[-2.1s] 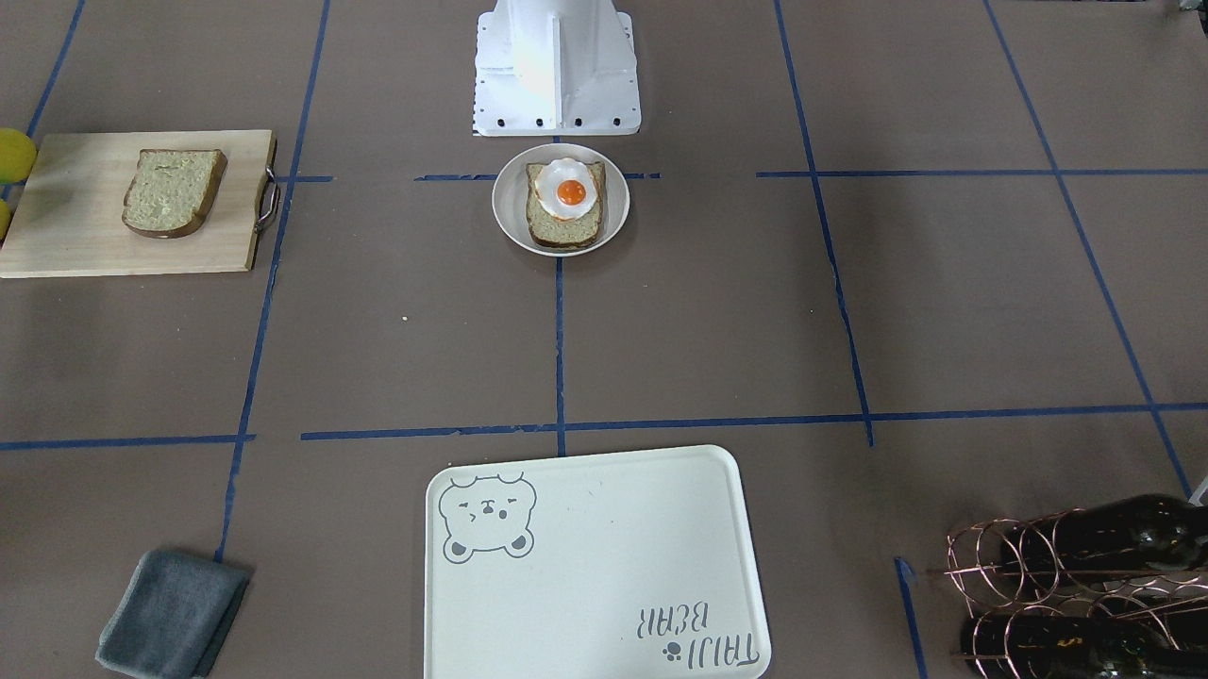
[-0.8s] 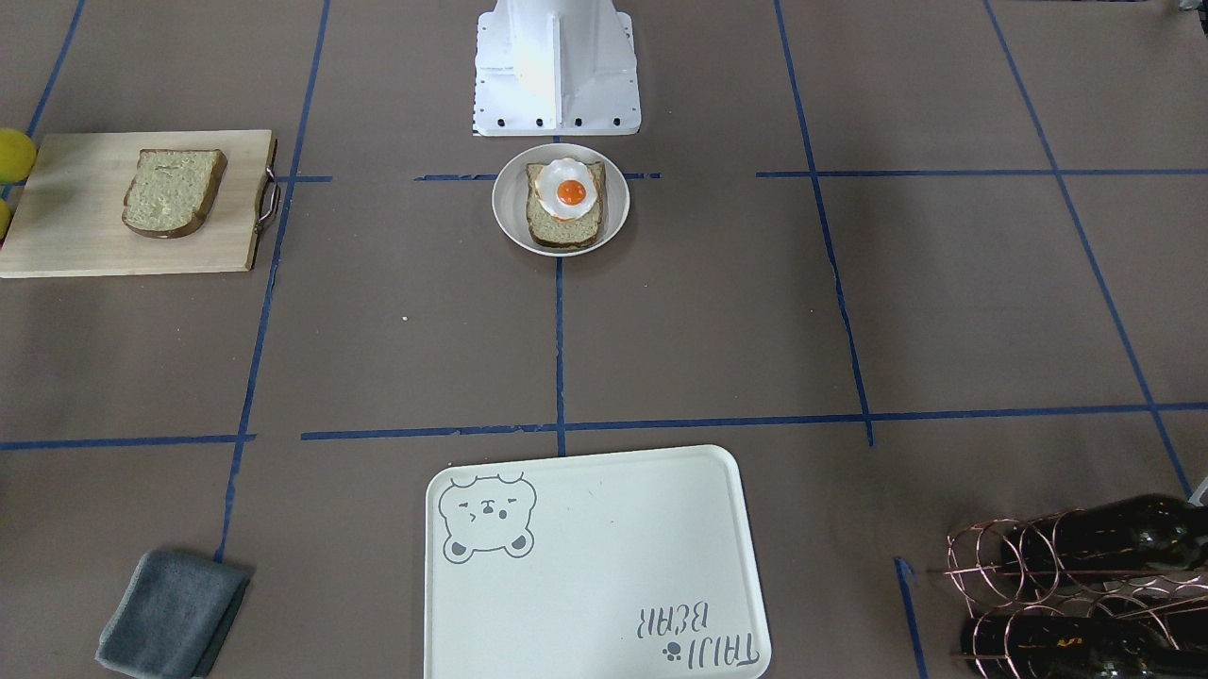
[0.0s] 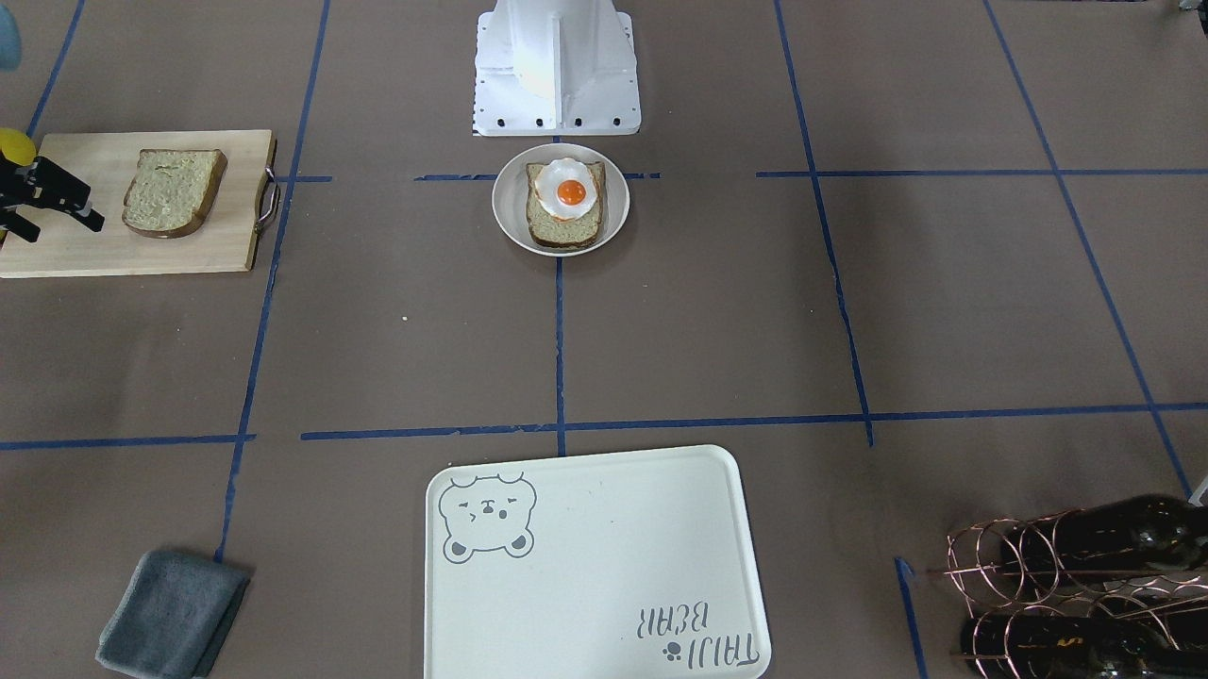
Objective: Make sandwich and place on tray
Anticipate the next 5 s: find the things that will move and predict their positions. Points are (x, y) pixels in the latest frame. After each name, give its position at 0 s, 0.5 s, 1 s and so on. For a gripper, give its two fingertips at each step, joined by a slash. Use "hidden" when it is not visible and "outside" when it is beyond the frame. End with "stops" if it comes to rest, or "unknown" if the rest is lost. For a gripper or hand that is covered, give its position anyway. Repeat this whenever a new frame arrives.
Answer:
plain bread slice: (174, 191) (174, 191) (174, 191) (174, 191) (176, 191) (179, 192) (184, 191) (201, 186) (273, 183) (398, 185) (506, 179)
robot's right gripper: (94, 227)/(33, 237) (154, 207)/(104, 210) (161, 200)/(119, 201) (152, 196)/(117, 197) (148, 197)/(118, 197) (138, 198)/(132, 198) (144, 194)/(138, 195) (151, 187)/(149, 187) (209, 186)/(206, 186) (351, 191)/(349, 192) (496, 186)/(493, 187)

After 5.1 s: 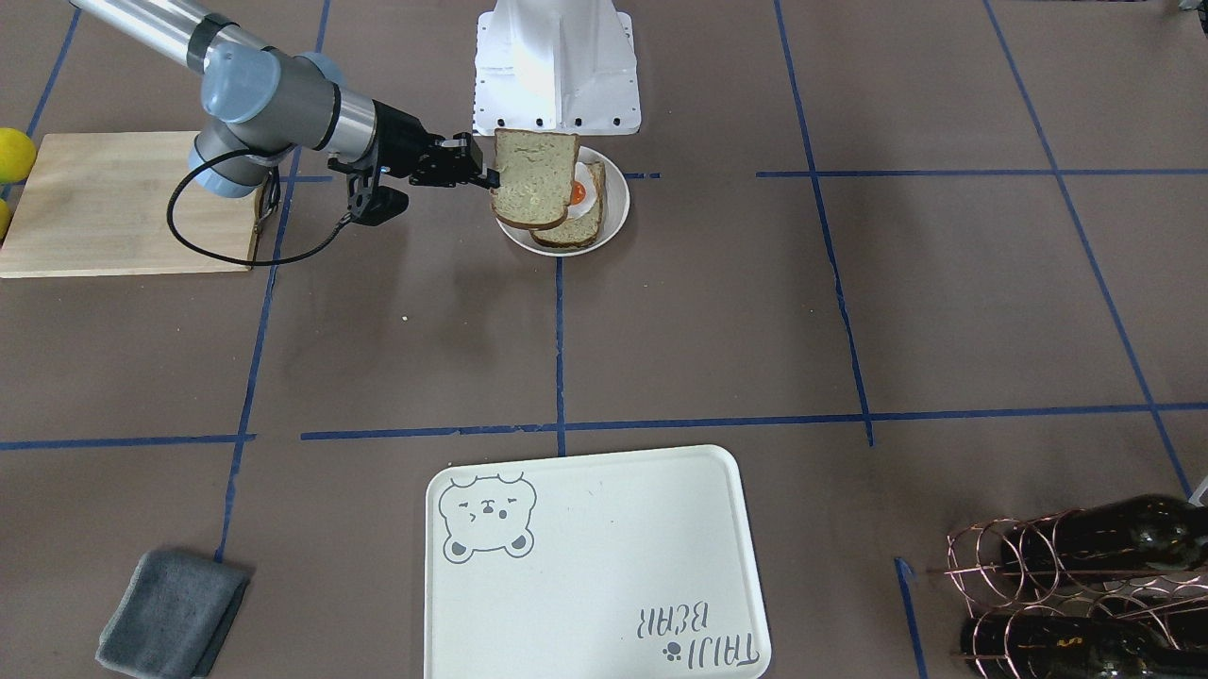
plain bread slice: (534, 177) (555, 185) (568, 192) stops
robot's left gripper: outside outside outside outside (1199, 268)/(1133, 249) (976, 235)/(918, 213) (771, 191)/(722, 178) (671, 201)/(641, 197) (643, 195)/(620, 192) (635, 189)/(614, 186) (628, 191)/(612, 189)
robot's right gripper: (510, 185)/(508, 186) (529, 193)/(527, 194) (530, 197)/(527, 198) (539, 183)/(505, 197) (416, 196)/(377, 209) (259, 223)/(222, 232) (179, 251)/(131, 262) (156, 262)/(103, 273) stops

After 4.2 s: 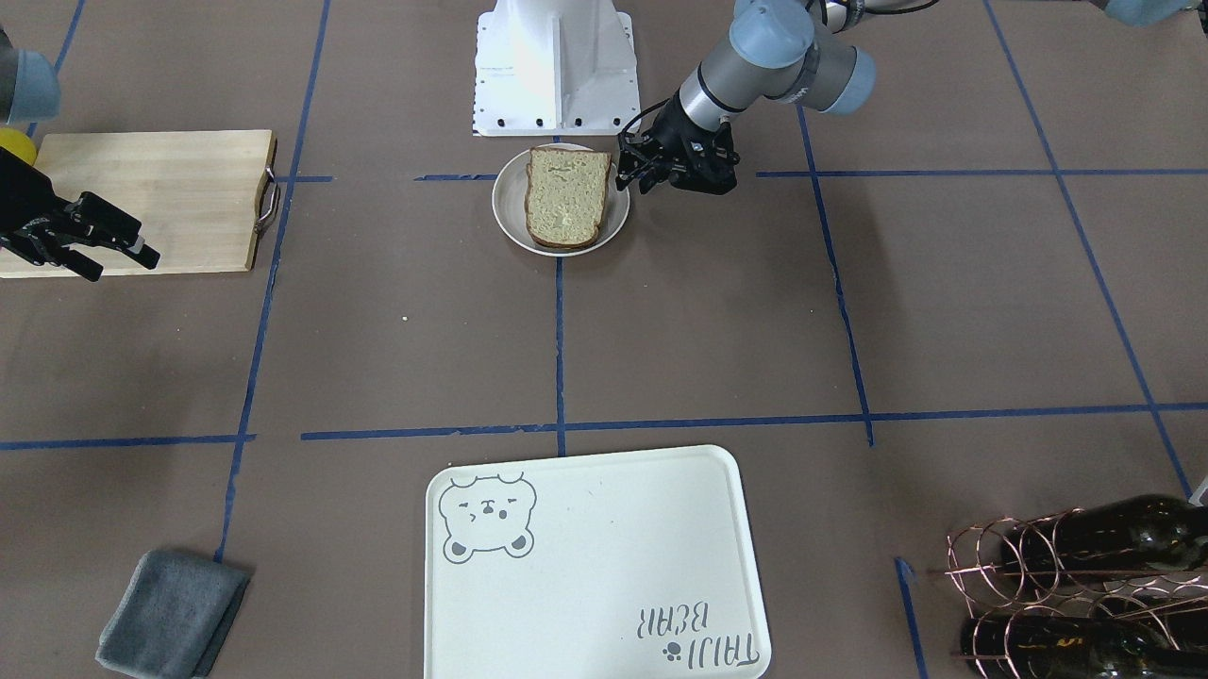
plain bread slice: (568, 196) (568, 196) (568, 196) (565, 198) (559, 201) (553, 204) (541, 252) (528, 300) (516, 349) (556, 492) (566, 529)
round white plate: (561, 200) (561, 200) (561, 200) (558, 201) (553, 203) (547, 206) (534, 256) (520, 306) (507, 356) (546, 498) (557, 535)
bread slice with fried egg: (564, 202) (564, 202) (564, 202) (562, 203) (556, 206) (551, 210) (536, 257) (520, 305) (505, 352) (544, 492) (555, 529)
robot's left gripper: (639, 192)/(617, 188) (632, 189)/(612, 186) (627, 192)/(612, 189) (628, 195)/(613, 193) (622, 197)/(610, 195) (607, 197)/(605, 197) (575, 189)/(573, 189) (555, 225)/(553, 225) (555, 336)/(553, 337) (581, 439)/(579, 441) (591, 479)/(589, 481)

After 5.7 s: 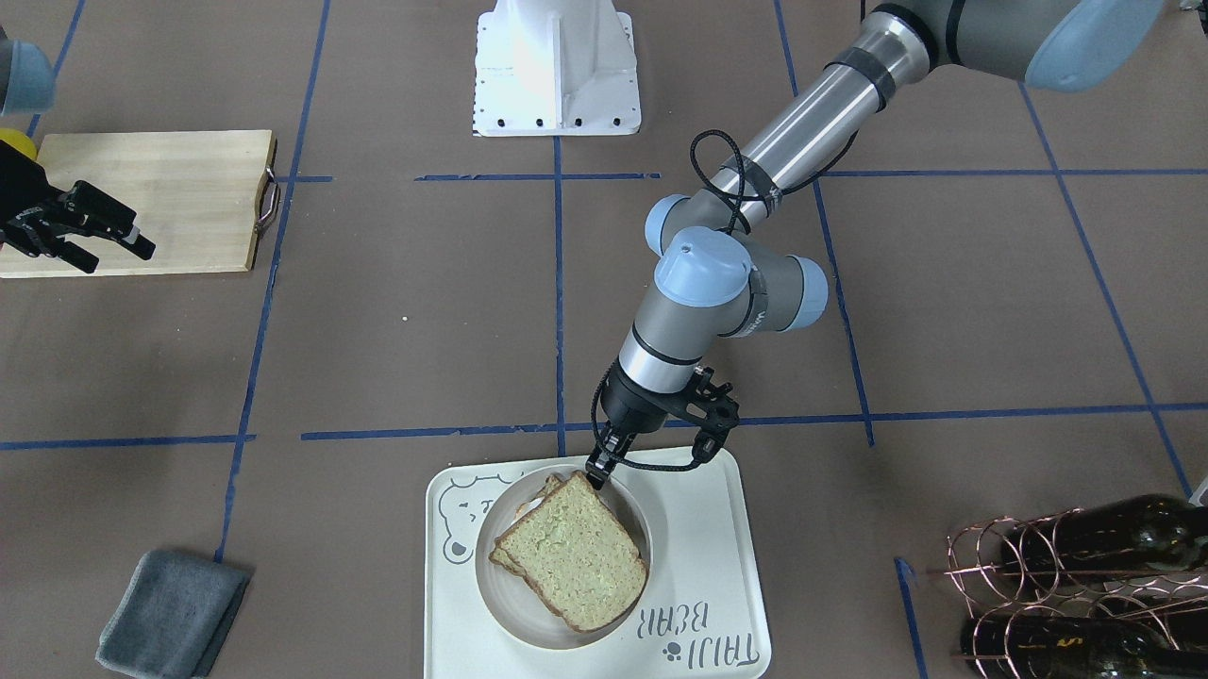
robot's left gripper: (594, 484)/(592, 487) (595, 471)/(588, 481) (625, 402)/(617, 409) (760, 306)/(734, 305) (1000, 295)/(937, 282) outside/(1154, 254) outside outside outside stops
robot's right gripper: (151, 255)/(98, 267) (152, 255)/(99, 267) (143, 257)/(90, 269) (47, 269)/outside outside outside outside outside outside stops

